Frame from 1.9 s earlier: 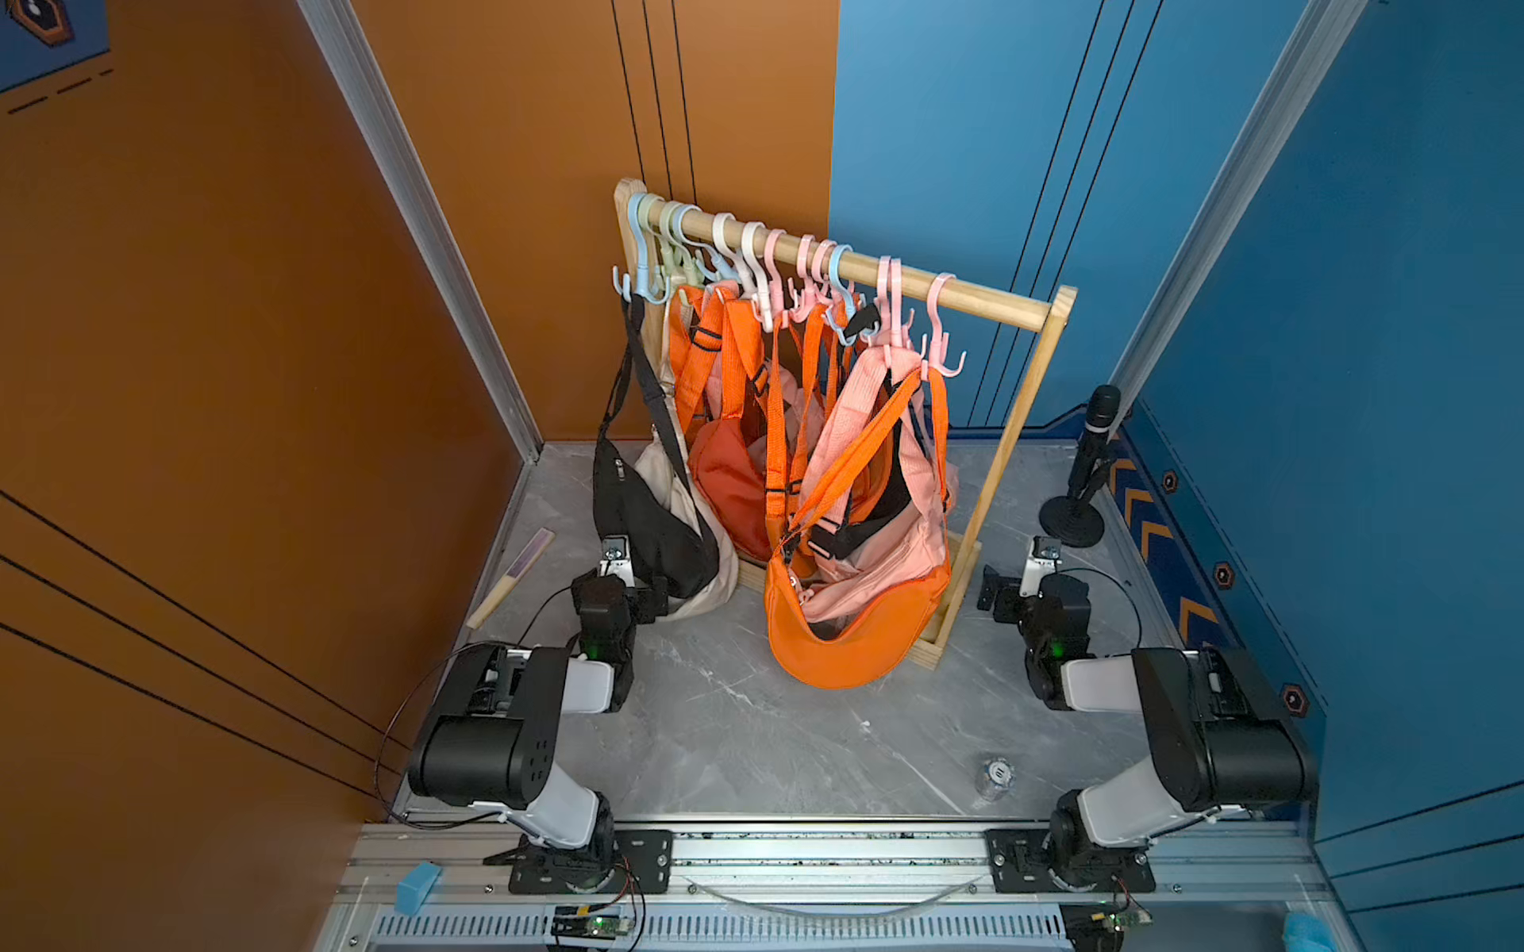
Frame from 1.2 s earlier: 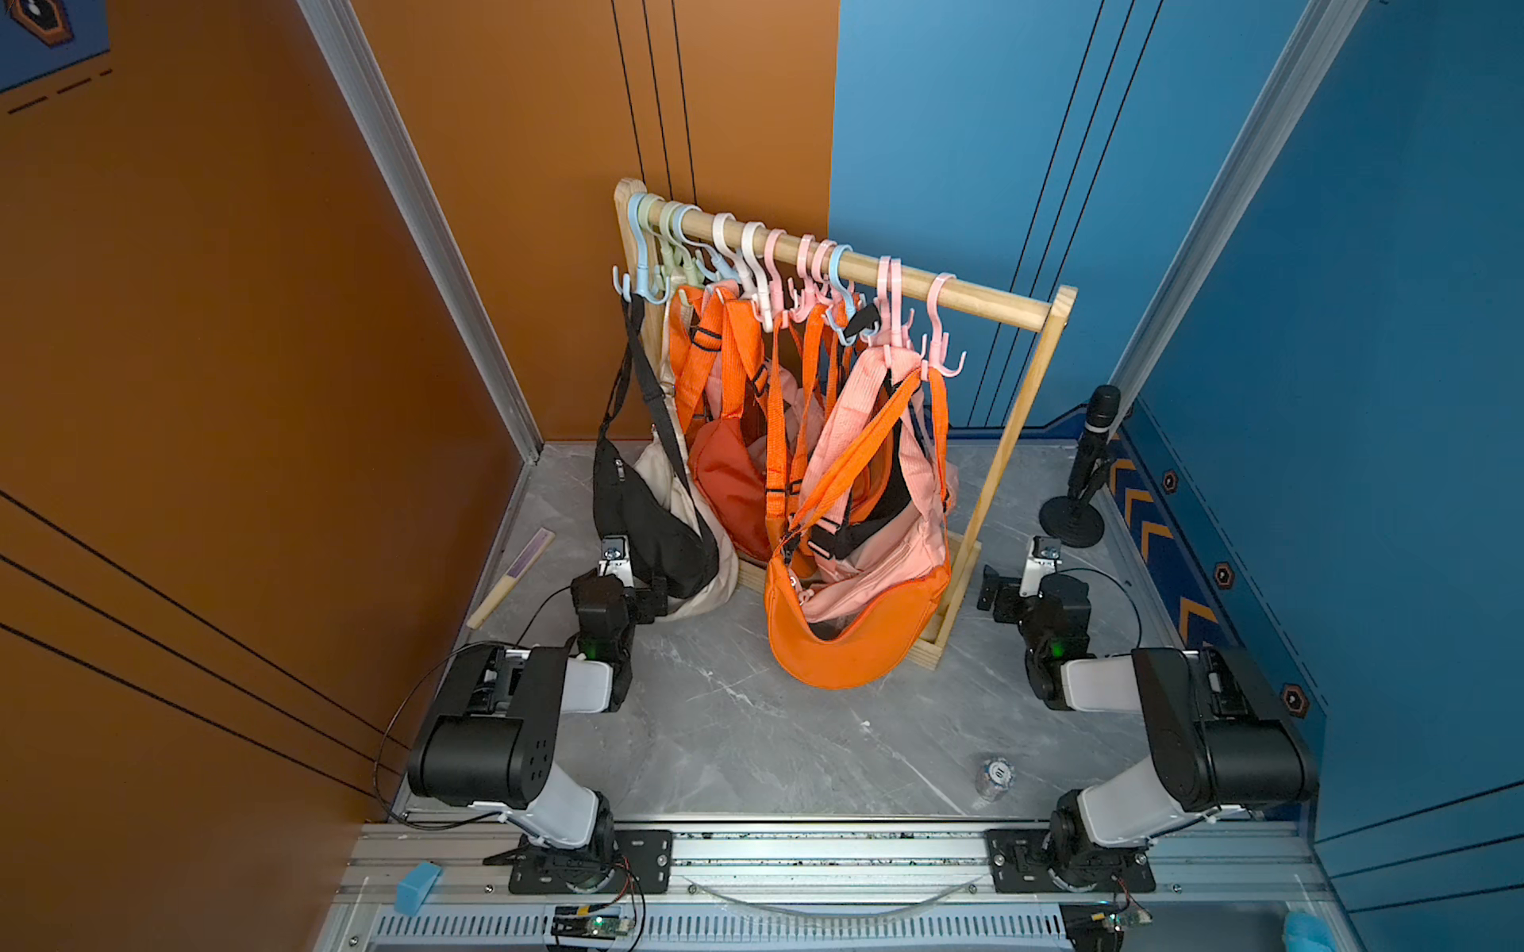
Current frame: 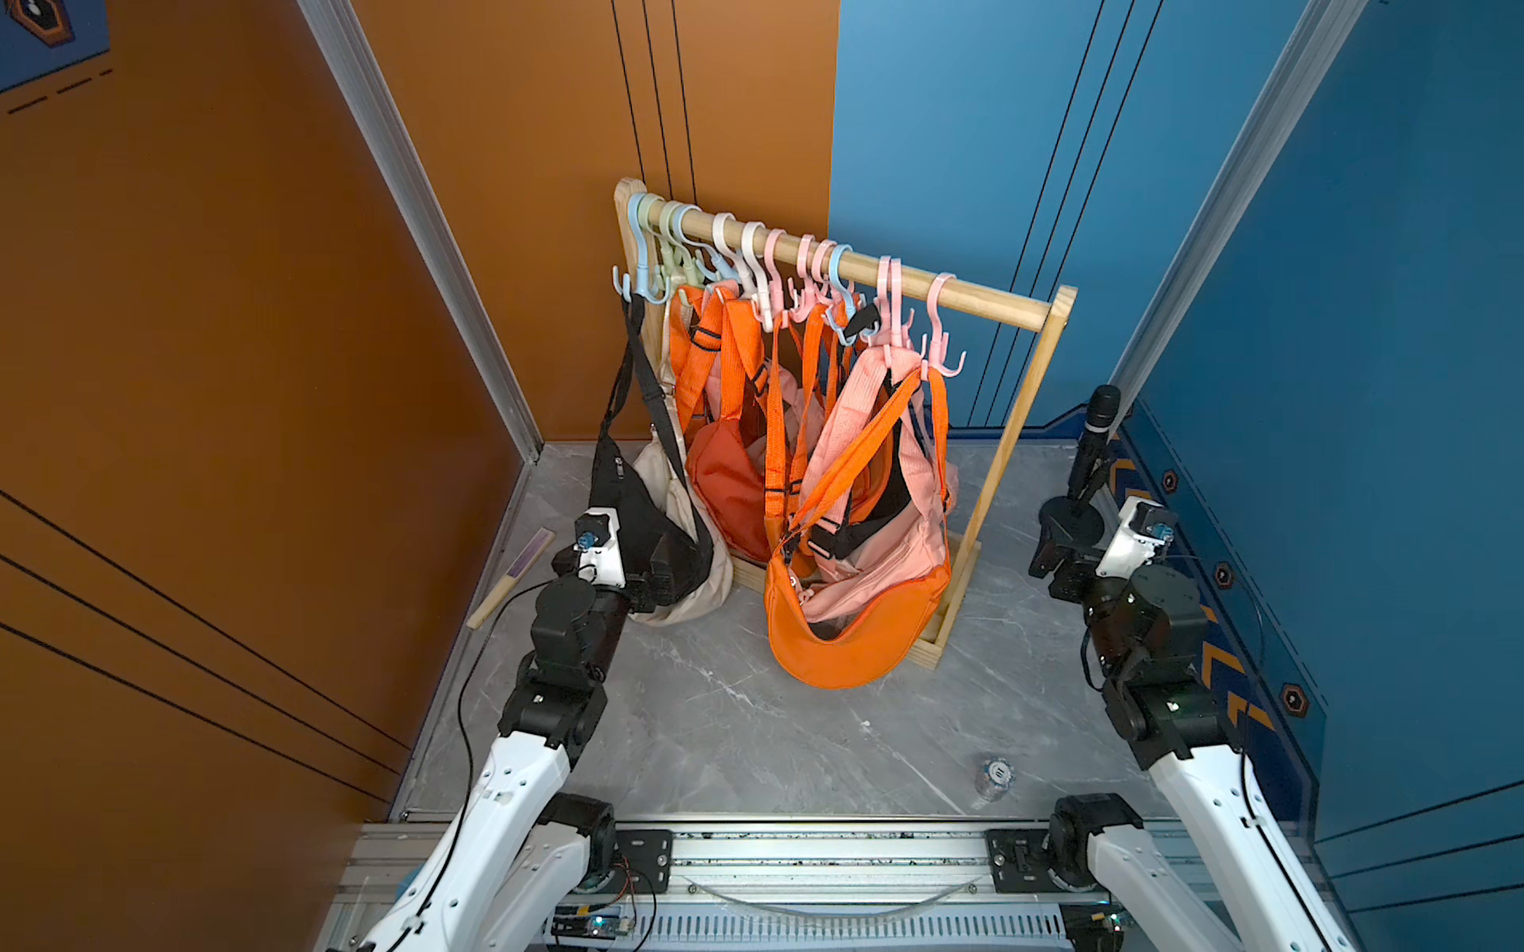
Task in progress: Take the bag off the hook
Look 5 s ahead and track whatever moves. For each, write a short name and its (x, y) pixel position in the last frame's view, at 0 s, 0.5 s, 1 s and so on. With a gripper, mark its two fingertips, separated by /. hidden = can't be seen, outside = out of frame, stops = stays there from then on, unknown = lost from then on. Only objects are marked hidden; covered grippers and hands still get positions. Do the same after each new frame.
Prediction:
wooden hanging rack: (843, 416) (843, 416) (843, 416) (843, 409) (850, 398) (857, 388) (852, 378) (835, 376) (824, 374) (816, 371) (807, 369)
orange crescent bag: (853, 585) (853, 585) (853, 585) (859, 575) (886, 560) (917, 538) (939, 520) (922, 517) (909, 515) (896, 513) (883, 512)
pink waist bag: (872, 512) (872, 512) (872, 511) (875, 501) (895, 483) (919, 459) (932, 444) (915, 441) (903, 441) (892, 442) (881, 443)
pink sling bag: (872, 476) (872, 476) (872, 476) (873, 468) (890, 451) (907, 431) (918, 416) (903, 414) (893, 416) (885, 419) (876, 421)
black crescent bag: (645, 509) (645, 509) (645, 509) (643, 507) (649, 511) (660, 521) (688, 542) (678, 531) (667, 522) (656, 515) (645, 507)
robot's left gripper: (599, 534)/(666, 538) (654, 554)/(720, 574) (662, 564)/(729, 584) (660, 562)/(728, 580) (660, 556)/(729, 574) (681, 544)/(749, 562) (699, 526)/(766, 545) (694, 517)/(761, 532) (680, 512)/(748, 523) (681, 505)/(750, 518) (695, 471)/(764, 495)
robot's right gripper: (1045, 521)/(1116, 538) (985, 526)/(1049, 526) (973, 492)/(1024, 500) (975, 469)/(996, 476) (988, 450)/(1003, 452) (999, 415)/(1012, 416) (996, 387)/(1008, 388) (988, 388)/(1001, 391) (961, 387)/(975, 391) (948, 412)/(983, 428) (991, 403)/(1042, 426)

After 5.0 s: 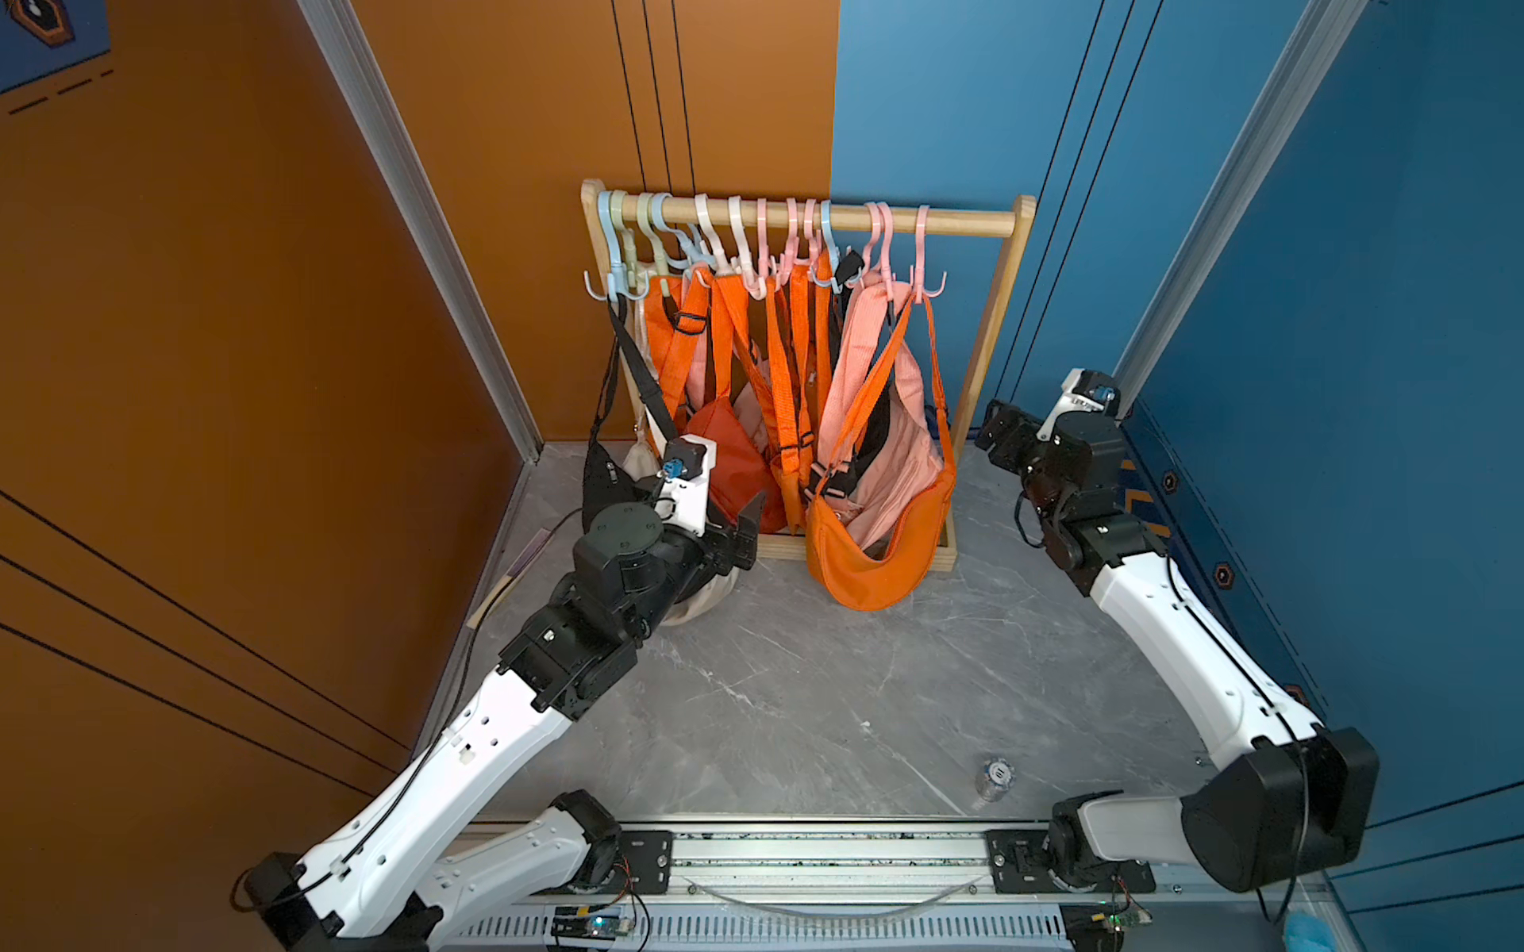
robot's left gripper: (695, 471)/(764, 495) (810, 458)/(849, 482) (853, 435)/(890, 454) (852, 418)/(879, 430) (880, 428)/(880, 428) (863, 406)/(863, 406) (846, 411)/(847, 411) (844, 403)/(845, 403) (845, 406)/(846, 407) (849, 402)/(850, 402) (859, 362)/(860, 362)
robot's right gripper: (991, 403)/(1042, 426) (1007, 495)/(1058, 512) (991, 540)/(1043, 552) (976, 554)/(1028, 564) (970, 553)/(1022, 564) (943, 504)/(992, 511) (933, 410)/(975, 413) (915, 384)/(948, 384) (920, 356)/(946, 354) (927, 357)/(928, 357) (935, 333)/(937, 333)

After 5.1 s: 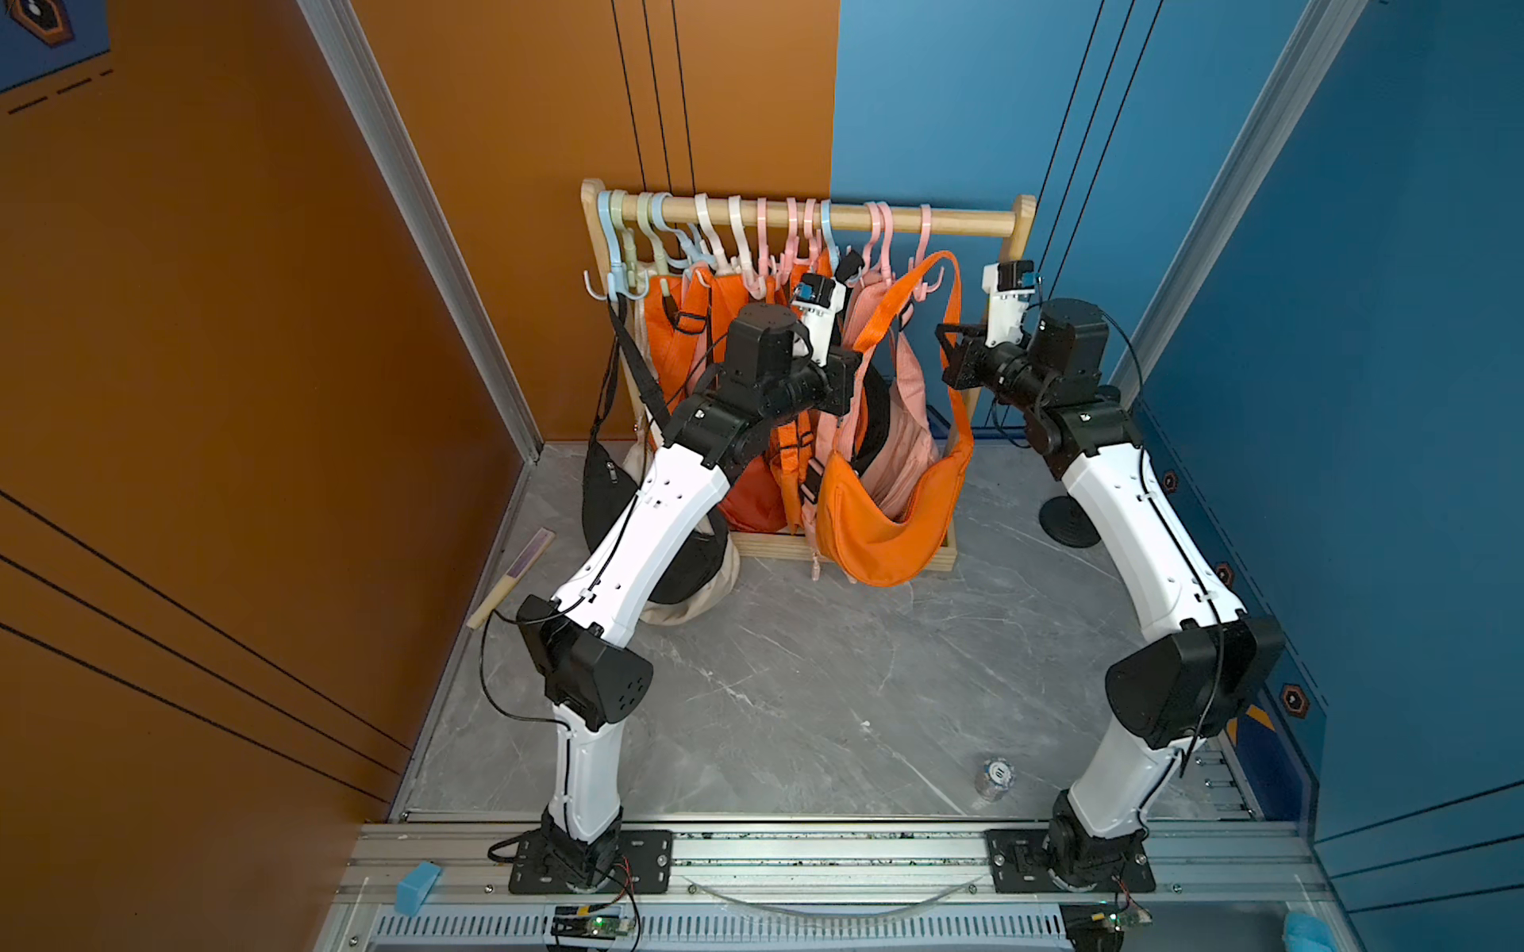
orange crescent bag: (895, 478) (907, 526) (918, 573) (923, 650) (909, 684) (904, 689) (912, 696) (920, 691) stops
robot's left gripper: (858, 357)/(860, 357) (861, 387)/(863, 388) (844, 486)/(846, 487) (839, 584)/(840, 585) (816, 651)/(817, 652) (821, 612)/(822, 612) (849, 607)/(849, 607) (865, 591)/(866, 592) (859, 587)/(890, 601) (845, 583)/(898, 615) (765, 516)/(825, 538)
robot's right gripper: (939, 329)/(940, 329) (977, 334)/(979, 333) (1005, 414)/(1008, 414) (1016, 521)/(1018, 520) (1007, 577)/(1009, 576) (993, 571)/(995, 570) (998, 563)/(1000, 563) (989, 573)/(991, 573) (970, 556)/(1000, 566) (968, 531)/(1014, 546) (953, 542)/(1000, 550)

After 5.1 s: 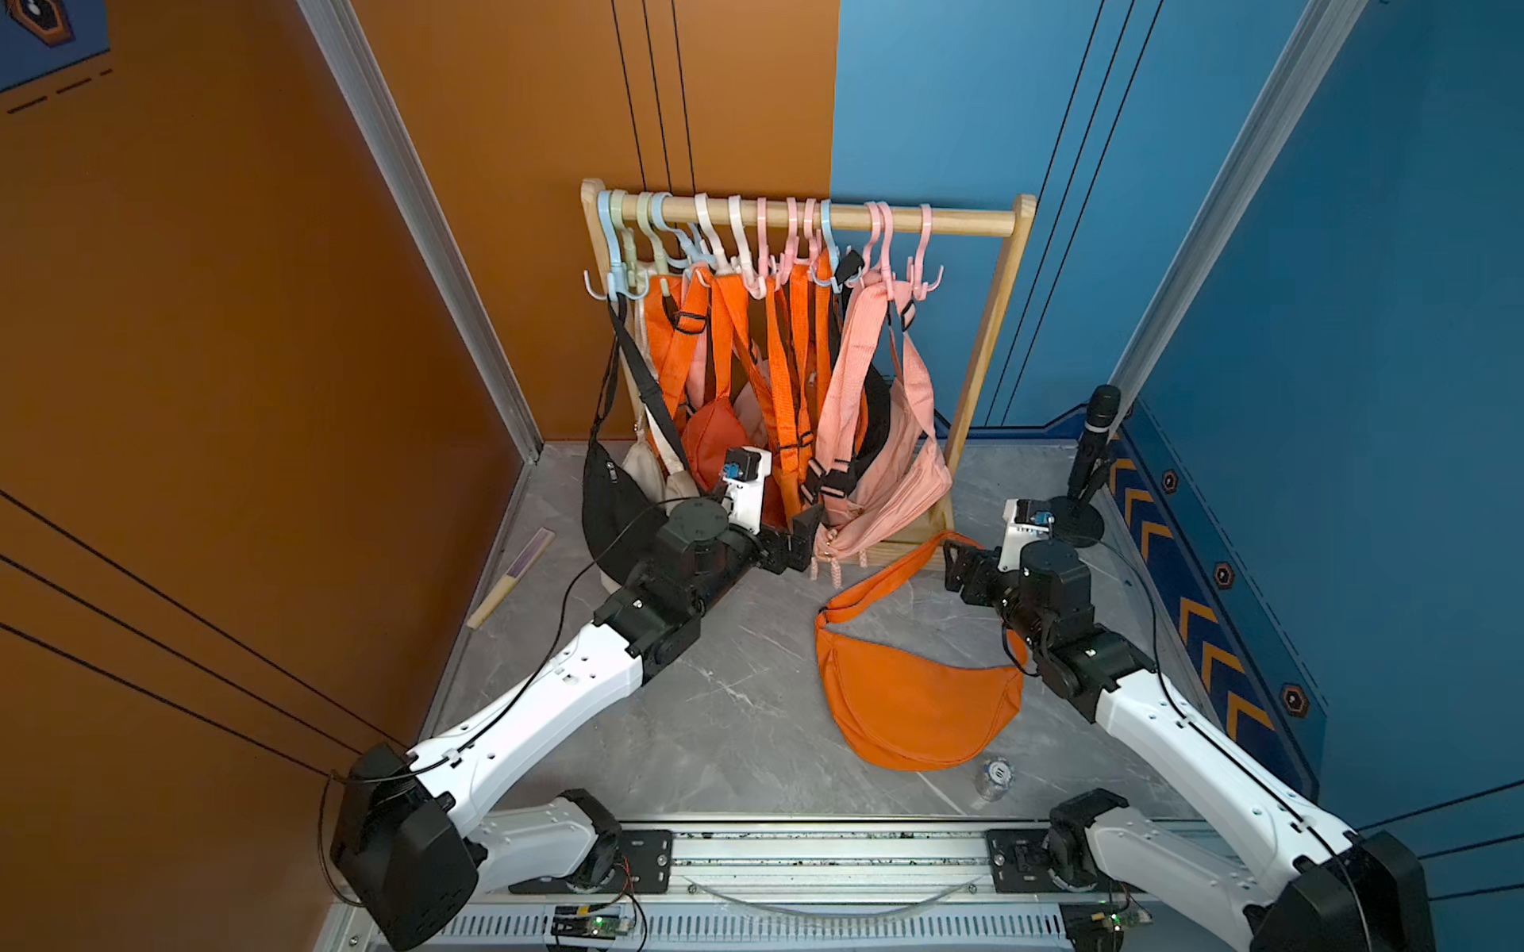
robot's left gripper: (763, 489)/(823, 510) (800, 420)/(856, 443) (804, 384)/(854, 401) (832, 386)/(854, 393) (838, 386)/(839, 387) (831, 372)/(832, 372) (829, 381)/(830, 381) (828, 381)/(829, 381) (830, 384)/(832, 384) (832, 343)/(833, 344) (838, 329)/(839, 330)
robot's right gripper: (945, 545)/(993, 552) (924, 556)/(971, 558) (910, 555)/(956, 552) (898, 554)/(944, 550) (893, 531)/(940, 526) (910, 445)/(961, 443) (891, 378)/(942, 371) (893, 355)/(909, 352) (905, 353)/(907, 353) (915, 337)/(917, 337) (934, 321)/(936, 321)

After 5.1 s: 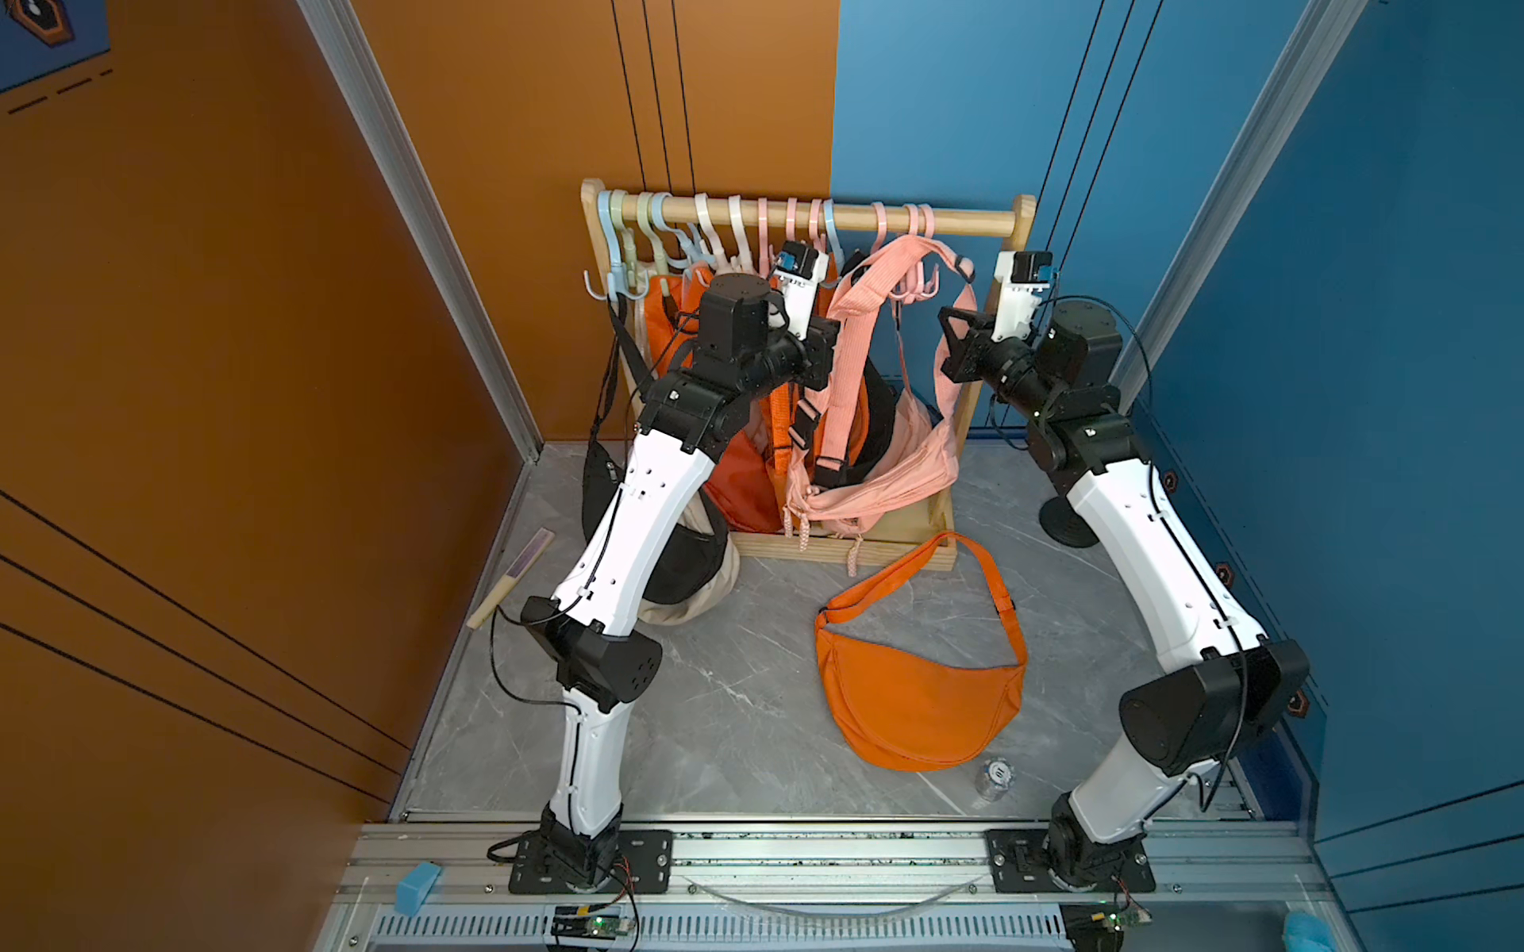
pink waist bag: (876, 419) (885, 435) (893, 451) (901, 478) (901, 578) (898, 660) (889, 679) (886, 683) (881, 670) (875, 653) (872, 643)
robot's left gripper: (837, 326)/(838, 326) (818, 310)/(819, 311) (853, 342)/(855, 343) (852, 403)/(853, 404) (820, 497)/(821, 498) (794, 576)/(796, 578) (803, 596)/(804, 596) (830, 587)/(831, 588) (851, 580)/(852, 581) (850, 577)/(851, 577) (841, 568)/(863, 579)
robot's right gripper: (941, 313)/(943, 312) (943, 300)/(945, 300) (955, 332)/(957, 332) (971, 395)/(973, 394) (994, 496)/(996, 495) (992, 575)/(994, 574) (974, 614)/(975, 613) (970, 616)/(972, 616) (963, 599)/(965, 599) (952, 590)/(954, 591) (944, 580)/(970, 593)

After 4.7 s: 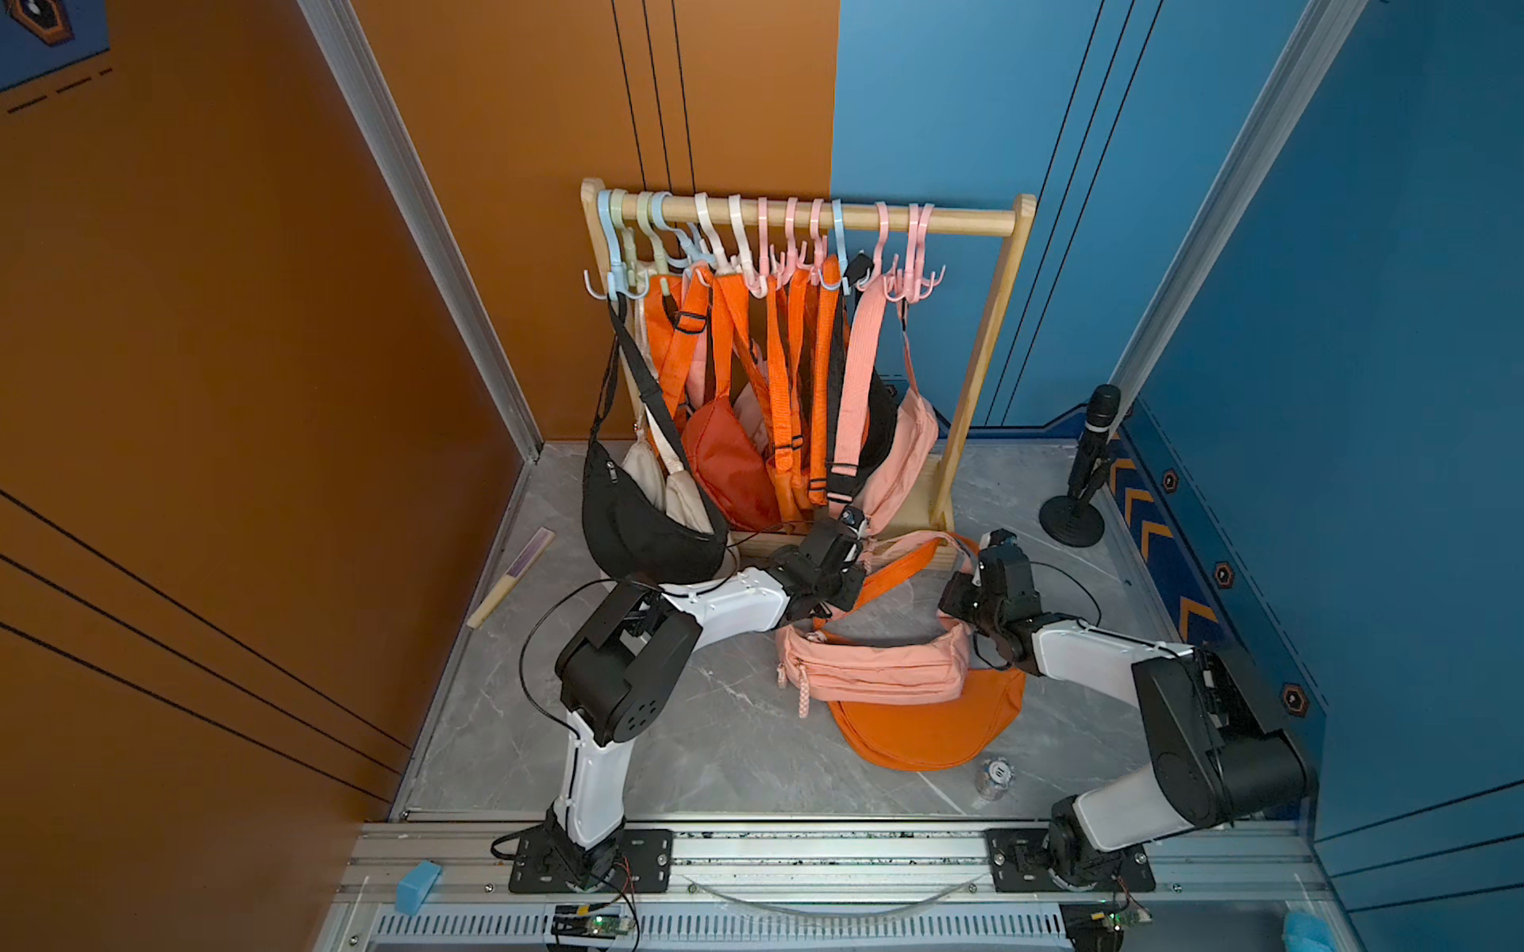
robot's left gripper: (848, 572)/(849, 572) (838, 564)/(868, 579) (839, 545)/(890, 573) (814, 520)/(872, 549) (818, 465)/(860, 483) (829, 432)/(863, 444) (847, 426)/(877, 436) (863, 411)/(885, 418) (835, 403)/(869, 413) (854, 402)/(883, 411) (859, 407)/(903, 421)
robot's right gripper: (948, 586)/(952, 588) (942, 578)/(974, 594) (946, 556)/(989, 576) (963, 544)/(1009, 562) (955, 566)/(999, 578) (938, 579)/(983, 586) stops

